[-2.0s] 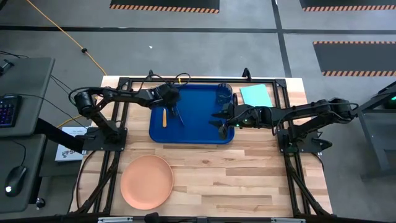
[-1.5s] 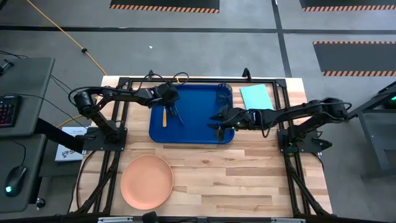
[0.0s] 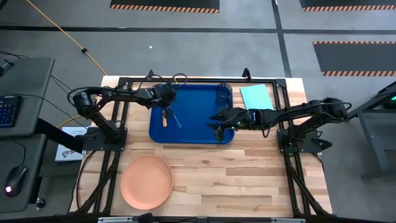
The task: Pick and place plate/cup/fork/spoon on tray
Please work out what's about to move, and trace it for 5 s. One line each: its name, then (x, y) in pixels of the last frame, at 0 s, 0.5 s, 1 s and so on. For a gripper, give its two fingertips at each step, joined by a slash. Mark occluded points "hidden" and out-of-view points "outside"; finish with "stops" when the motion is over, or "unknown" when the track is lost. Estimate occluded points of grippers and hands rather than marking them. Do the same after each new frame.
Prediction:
robot's left gripper: (168, 101)/(168, 101) (170, 104)/(170, 104) (162, 101)/(162, 101) (161, 100)/(161, 100) (163, 99)/(163, 99) (160, 97)/(160, 97) (163, 98)/(163, 98) (166, 96)/(166, 96) (177, 104)/(177, 104) (184, 121)/(184, 121) (181, 125)/(181, 125)

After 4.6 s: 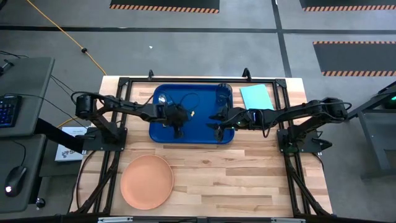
blue-handled fork: (175, 114) (175, 114) (178, 113) (184, 114) (185, 114) (185, 115) (182, 113) (181, 112) (181, 112) stops
robot's left gripper: (184, 123)/(184, 123) (181, 125)/(181, 125) (180, 126)/(180, 126) (181, 125)/(181, 125) (196, 108)/(196, 108) (200, 102)/(200, 102) (189, 98)/(189, 98) (186, 99)/(186, 99) (187, 96)/(187, 96) (188, 97)/(188, 97) (183, 97)/(183, 97)

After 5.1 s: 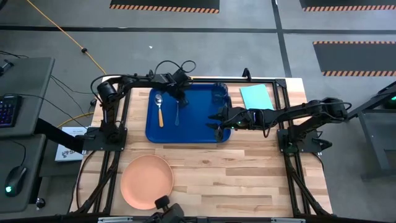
blue-handled fork: (178, 111) (177, 111) (177, 111) (176, 111) (175, 110) (175, 110) (175, 110) (174, 110) (174, 110) (173, 111) (168, 112)
robot's left gripper: (182, 97)/(182, 97) (180, 93)/(180, 93) (180, 92)/(180, 92) (176, 93)/(176, 93) (172, 95)/(172, 95) (178, 103)/(178, 103) (175, 106)/(175, 106) (175, 104)/(175, 104) (173, 106)/(173, 106) (172, 107)/(172, 107) (168, 109)/(168, 109)

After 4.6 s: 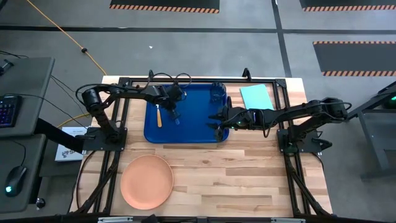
blue-handled fork: (173, 111) (167, 113) (167, 113) (166, 114) (165, 115) (164, 117) (164, 117) stops
orange-handled spoon: (158, 111) (157, 112) (157, 112) (156, 113) (155, 115) (154, 116) (154, 116) (154, 117) stops
robot's left gripper: (171, 107)/(171, 107) (168, 109)/(168, 109) (170, 111)/(170, 111) (174, 121)/(174, 121) (172, 126)/(172, 126) (170, 126)/(170, 126) (172, 129)/(172, 129) (171, 130)/(171, 130) (171, 132)/(171, 132) (165, 130)/(165, 130) (155, 155)/(155, 155)

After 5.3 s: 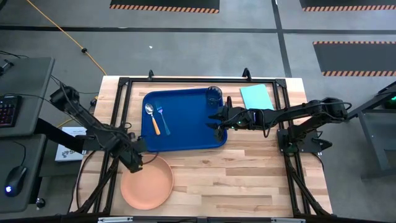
peach plate: (147, 182) (146, 180) (156, 164) (170, 146) (180, 128) (188, 116) (191, 115) (190, 118) (186, 120) stops
robot's left gripper: (141, 152)/(142, 155) (135, 150)/(137, 158) (135, 160)/(135, 160) (151, 146)/(151, 146) (167, 106)/(167, 106) (174, 98)/(174, 98) (175, 97)/(175, 97) (175, 102)/(175, 102) (172, 104)/(172, 104) (169, 99)/(171, 102) (167, 95)/(171, 101)

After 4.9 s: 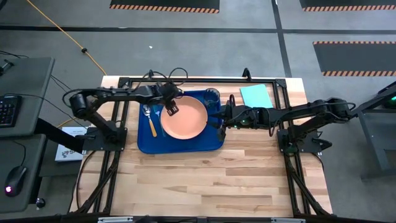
robot's left gripper: (168, 96)/(172, 102) (172, 97)/(175, 102) (169, 121)/(169, 124) (160, 122)/(160, 122) (159, 125)/(159, 125) (158, 125)/(158, 125) stops
robot's right gripper: (208, 122)/(210, 116) (208, 123)/(210, 116) (208, 122)/(210, 116) (214, 121)/(216, 115) (233, 112)/(234, 112) (244, 116)/(244, 116) (257, 114)/(257, 114) (249, 124)/(249, 124) stops

